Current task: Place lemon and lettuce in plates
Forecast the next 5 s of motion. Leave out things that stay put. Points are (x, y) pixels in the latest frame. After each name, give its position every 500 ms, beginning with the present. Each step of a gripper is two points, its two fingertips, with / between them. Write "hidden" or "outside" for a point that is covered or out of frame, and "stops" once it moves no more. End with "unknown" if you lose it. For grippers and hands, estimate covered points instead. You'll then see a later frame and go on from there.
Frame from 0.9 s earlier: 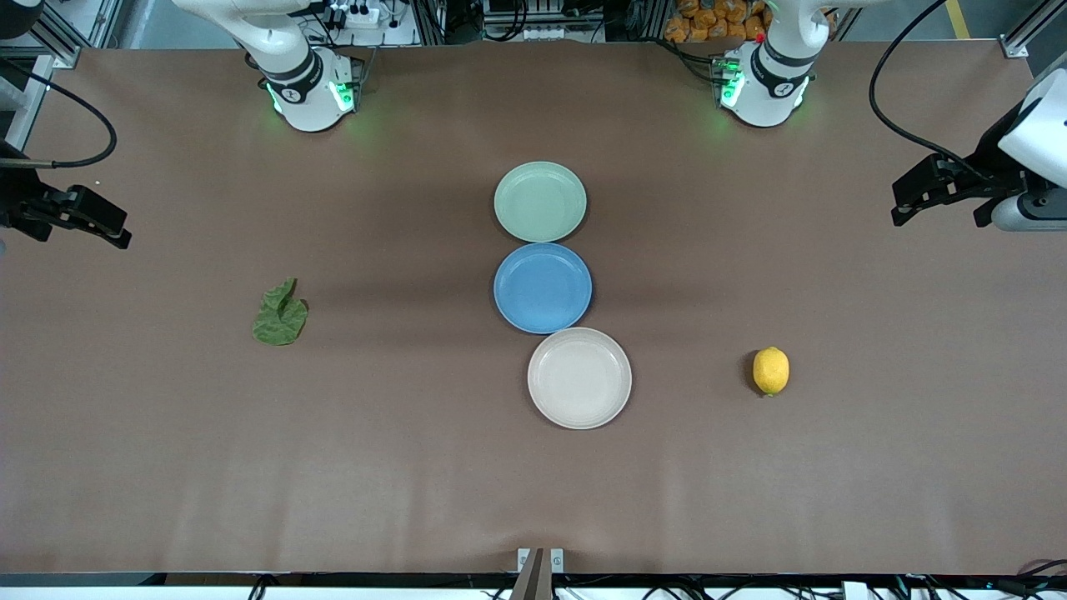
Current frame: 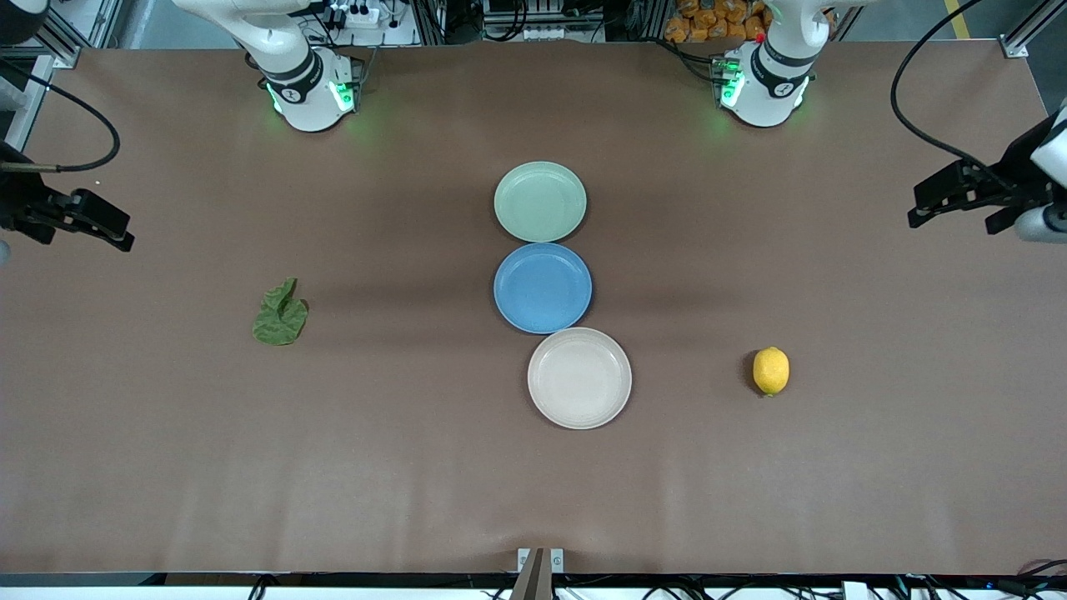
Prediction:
yellow lemon: (770, 370) (770, 370) (770, 370) (770, 370) (770, 370) (770, 371) (769, 372) (701, 380) (616, 355) (596, 352) (595, 352)
green lettuce leaf: (280, 315) (280, 315) (280, 315) (280, 315) (280, 315) (280, 315) (280, 315) (276, 315) (272, 312) (267, 309) (347, 294)
robot's left gripper: (912, 223)/(983, 228) (860, 258)/(923, 263) (808, 310)/(861, 312) (782, 352)/(829, 353) (753, 368)/(798, 366) (752, 375)/(792, 371) (755, 379)/(785, 374) (688, 388)/(720, 381) (598, 358)/(629, 350) (583, 354)/(612, 346) (582, 354)/(613, 346)
robot's right gripper: (57, 239)/(129, 245) (106, 277)/(170, 283) (163, 298)/(219, 302) (207, 307)/(257, 310) (237, 308)/(282, 310) (258, 318)/(300, 321) (261, 320)/(300, 323) (270, 324)/(288, 325) (276, 322)/(281, 322) (272, 314)/(277, 315) (352, 300)/(357, 300)

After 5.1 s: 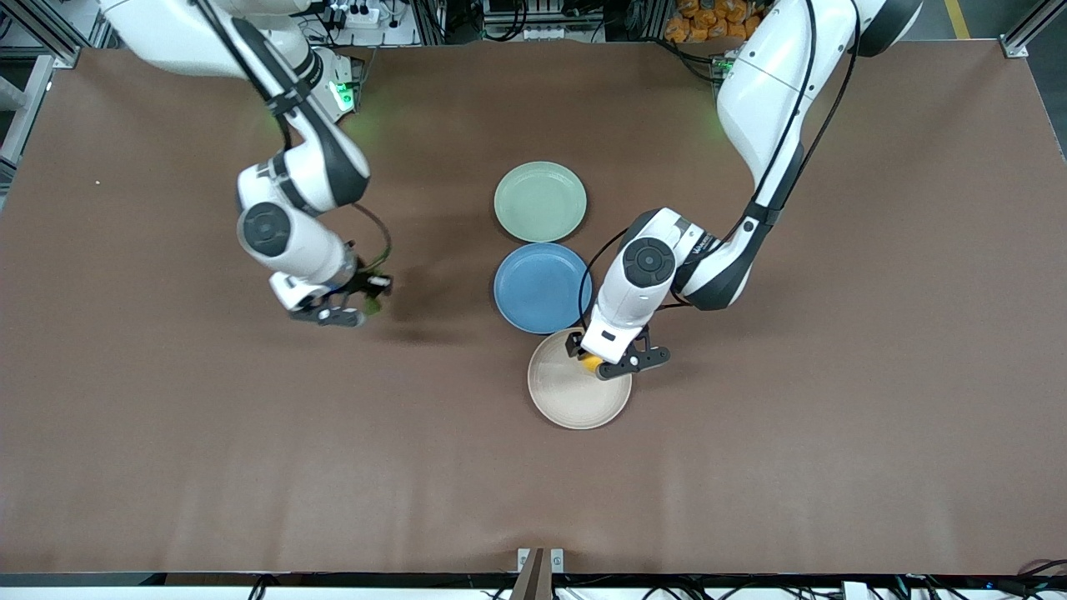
green lettuce leaf: (367, 290) (435, 235) (492, 197) (514, 199) (535, 201) (545, 202) stops
robot's left gripper: (579, 355)/(615, 345) (593, 343)/(640, 330) (712, 307)/(770, 292) (794, 282)/(860, 273) (806, 274)/(873, 264) (815, 262)/(884, 254) (844, 252)/(916, 245) (882, 250)/(954, 239) (879, 245)/(951, 237) (874, 227)/(947, 230) (875, 227)/(949, 231)
robot's right gripper: (373, 291)/(378, 291) (439, 244)/(444, 244) (488, 205)/(493, 204) (528, 186)/(532, 186) (528, 188)/(546, 185) (516, 191)/(558, 187) (492, 211)/(535, 209) (447, 225)/(493, 225) (396, 261)/(444, 261) (323, 296)/(372, 298) (249, 315)/(301, 319)

